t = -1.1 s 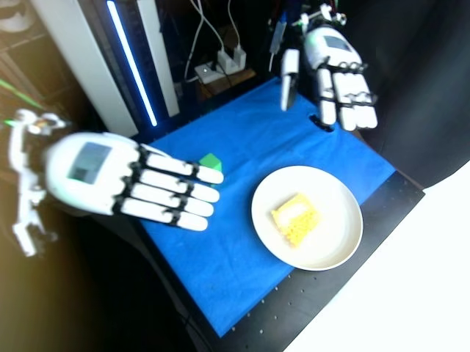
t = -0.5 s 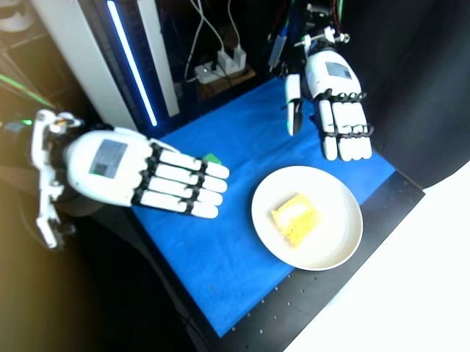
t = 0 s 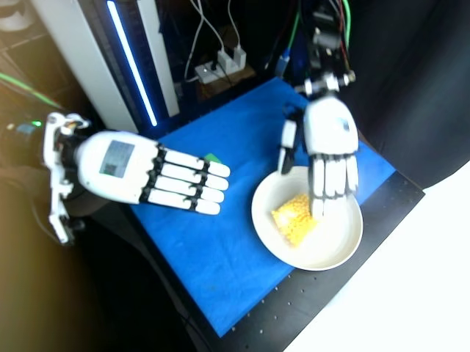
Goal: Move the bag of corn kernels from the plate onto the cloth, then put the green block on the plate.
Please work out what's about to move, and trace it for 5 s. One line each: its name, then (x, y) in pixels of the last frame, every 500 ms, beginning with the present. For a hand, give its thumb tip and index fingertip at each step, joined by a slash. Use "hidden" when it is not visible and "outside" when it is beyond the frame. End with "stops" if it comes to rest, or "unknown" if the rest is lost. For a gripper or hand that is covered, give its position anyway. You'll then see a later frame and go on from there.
bag of yellow corn kernels: (295, 219) (295, 224) (293, 202) (293, 167) (291, 131) (273, 125) stops
green block: (210, 167) (210, 167) (210, 167) (210, 167) (210, 167) (210, 167) (209, 166) (203, 161) (198, 158) hidden hidden
left white robot hand: (184, 163)/(226, 172) (184, 163)/(225, 172) (184, 163)/(226, 172) (184, 163)/(226, 172) (183, 163)/(225, 171) (183, 160)/(225, 170) (184, 155)/(225, 167) (186, 158)/(221, 172) (193, 158)/(224, 169) (207, 151)/(239, 155) (207, 142)/(241, 142)
right white robot hand: (283, 172)/(317, 216) (281, 189)/(321, 232) (288, 184)/(317, 216) (289, 154)/(313, 174) (280, 114)/(299, 128) (249, 100)/(271, 124) (259, 90)/(313, 108) (267, 89)/(323, 101) (271, 87)/(328, 98) stops

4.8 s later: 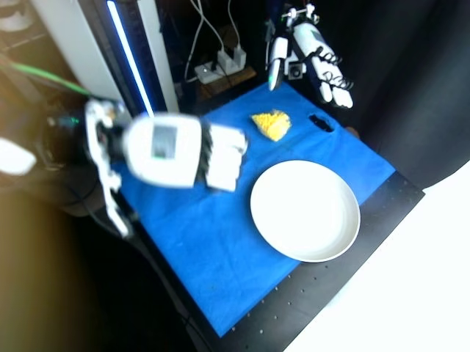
green block: hidden hidden (203, 164) hidden hidden hidden hidden hidden (278, 219) stops
left white robot hand: (209, 144)/(242, 148) (203, 139)/(239, 132) (200, 139)/(236, 125) (195, 145)/(225, 136) (197, 147)/(223, 143) (209, 146)/(235, 144) (230, 160)/(259, 157) (253, 178)/(285, 175) (276, 196)/(311, 192) (276, 191)/(314, 185) (272, 182)/(311, 175)

